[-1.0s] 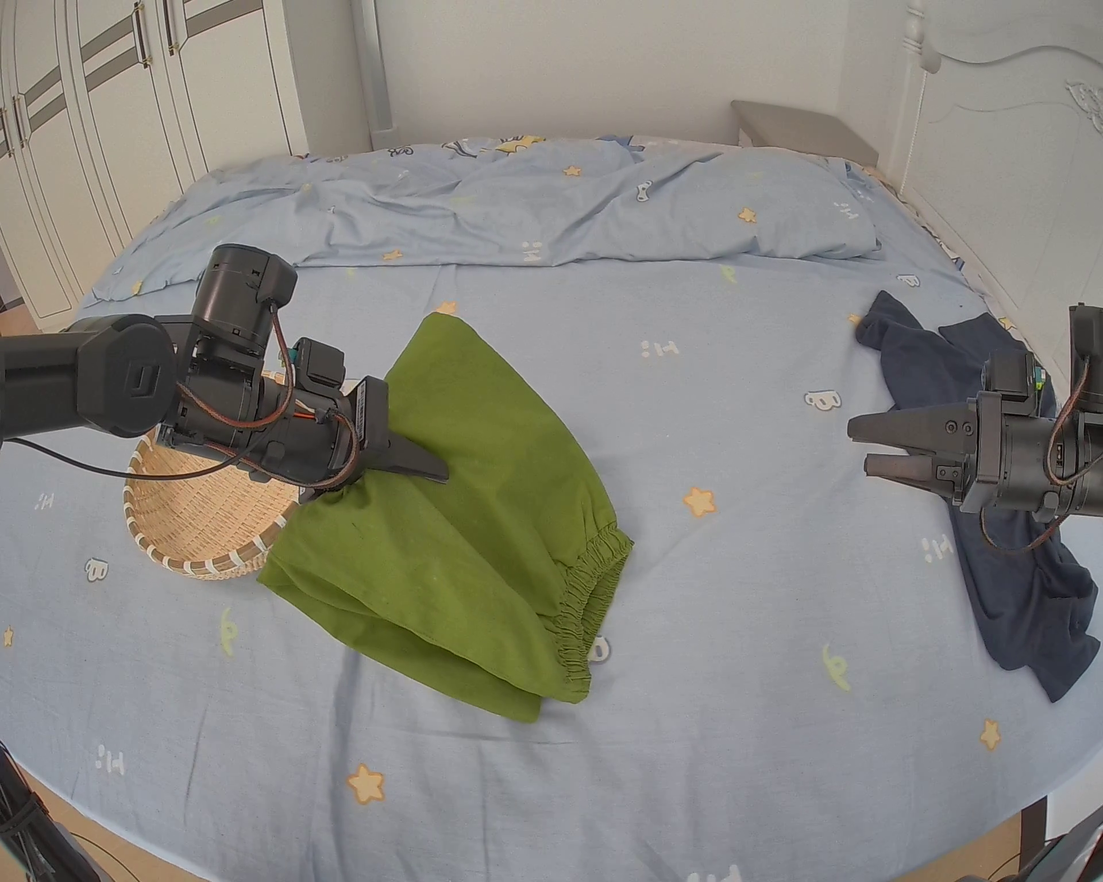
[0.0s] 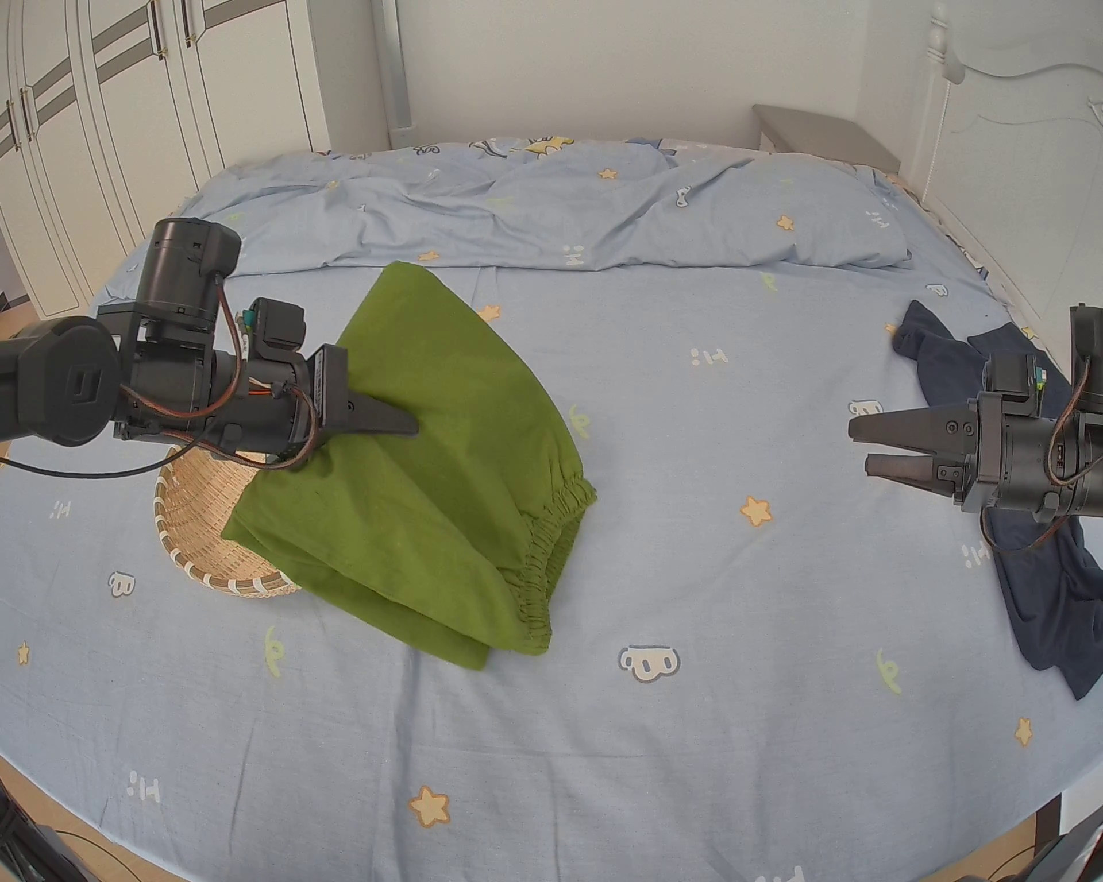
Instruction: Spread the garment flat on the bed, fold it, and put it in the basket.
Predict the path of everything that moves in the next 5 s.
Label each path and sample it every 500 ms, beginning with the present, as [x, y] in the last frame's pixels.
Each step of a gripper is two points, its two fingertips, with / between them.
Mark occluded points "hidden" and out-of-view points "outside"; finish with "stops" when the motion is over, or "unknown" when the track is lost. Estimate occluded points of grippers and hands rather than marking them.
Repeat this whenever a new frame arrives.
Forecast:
green shorts: [422, 472] [360, 396] [320, 367] [313, 409] [307, 452] [303, 478] stops
robot's left gripper: [402, 419]/[410, 415] [342, 290]/[349, 285] [259, 329]/[265, 323] [227, 444]/[232, 438] [232, 464]/[237, 458] [209, 485]/[253, 435] [130, 444]/[183, 384] [53, 464]/[100, 403] [31, 699]/[57, 718] [42, 736]/[118, 786] [44, 738]/[121, 777]
robot's right gripper: [847, 431]/[862, 465] [848, 430]/[864, 464] [848, 429]/[864, 463] [856, 426]/[868, 460] [862, 424]/[872, 457] [862, 425]/[872, 458] [867, 429]/[876, 459] [963, 619]/[952, 566] [1008, 797]/[1001, 706] [984, 861]/[1006, 769] [1048, 733]/[1088, 701]

